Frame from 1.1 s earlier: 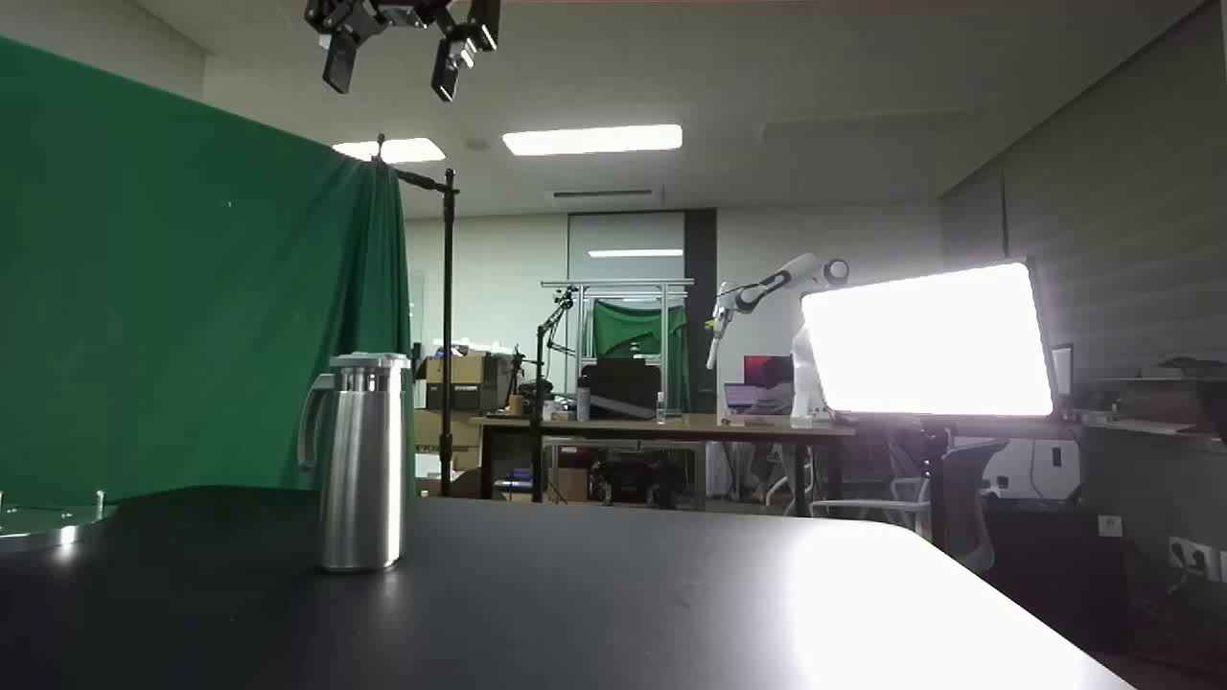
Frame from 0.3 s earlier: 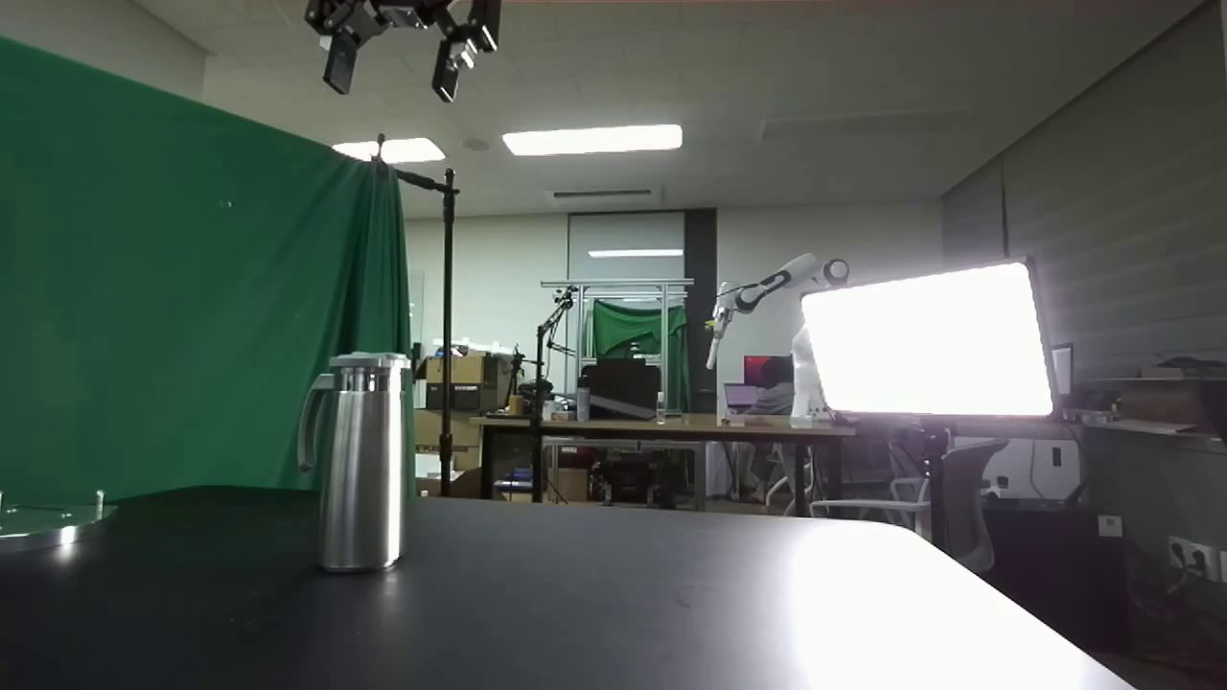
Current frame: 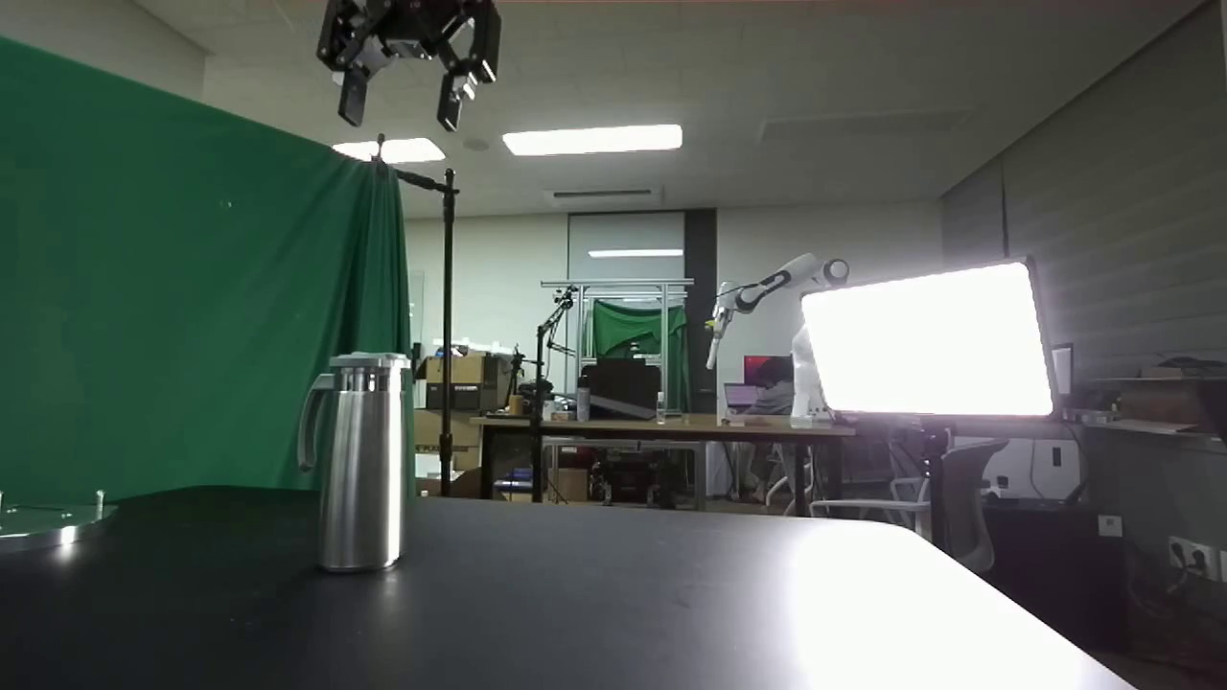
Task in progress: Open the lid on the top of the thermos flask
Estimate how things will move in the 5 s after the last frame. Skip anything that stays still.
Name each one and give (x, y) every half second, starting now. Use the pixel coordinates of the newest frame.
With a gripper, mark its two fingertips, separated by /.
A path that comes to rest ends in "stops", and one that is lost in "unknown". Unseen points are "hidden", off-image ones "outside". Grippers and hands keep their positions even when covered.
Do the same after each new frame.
black robot gripper: (353, 123)/(447, 128) (372, 226)/(410, 229) (370, 270)/(378, 270) (372, 272)/(379, 272) (369, 291)/(377, 291) (366, 315)/(373, 315) (360, 341)/(368, 341) (357, 355)/(364, 355) (357, 345)/(365, 345) (353, 319)/(370, 320) (336, 280)/(383, 284)

